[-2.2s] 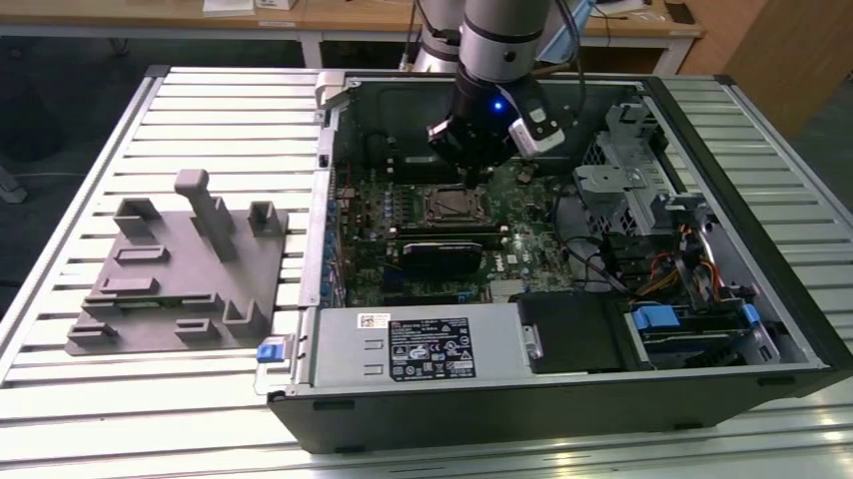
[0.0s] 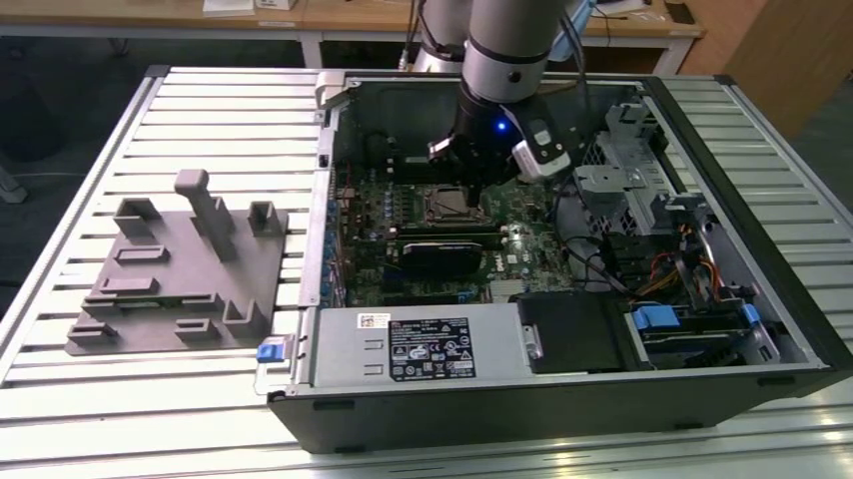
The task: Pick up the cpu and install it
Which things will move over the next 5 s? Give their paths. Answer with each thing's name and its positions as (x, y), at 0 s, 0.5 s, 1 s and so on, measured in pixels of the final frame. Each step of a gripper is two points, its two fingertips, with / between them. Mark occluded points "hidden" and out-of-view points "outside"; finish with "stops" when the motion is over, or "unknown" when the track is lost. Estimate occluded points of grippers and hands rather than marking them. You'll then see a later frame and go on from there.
gripper: (469, 208)/(468, 208) (469, 211)/(469, 211) (469, 213)/(469, 213) (470, 215)/(469, 215) (470, 217)/(469, 217) (463, 218)/(462, 218) (458, 218)/(458, 218) (456, 219)/(455, 219) (455, 219)/(454, 219) stops

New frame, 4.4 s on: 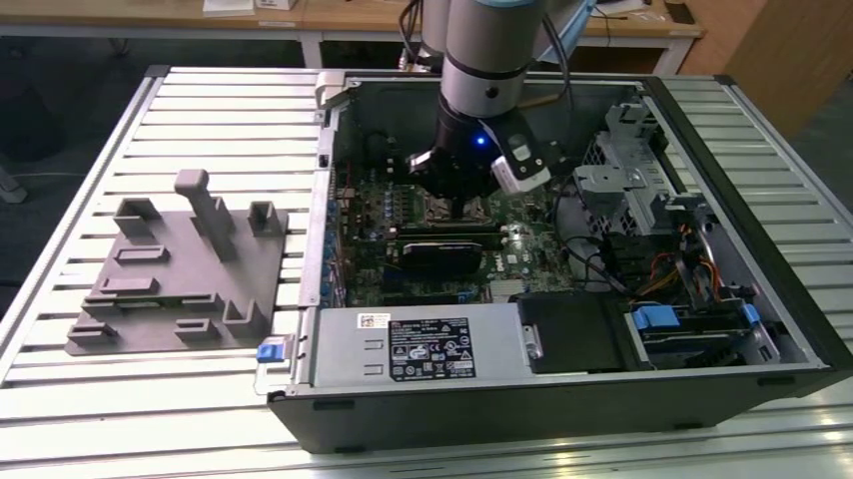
gripper: (453, 220)/(453, 220) (450, 222)/(450, 222) (445, 222)/(445, 222) (444, 221)/(444, 221) (440, 222)/(439, 222) (435, 221)/(435, 221) (434, 224)/(434, 224) (434, 225)/(433, 225) stops

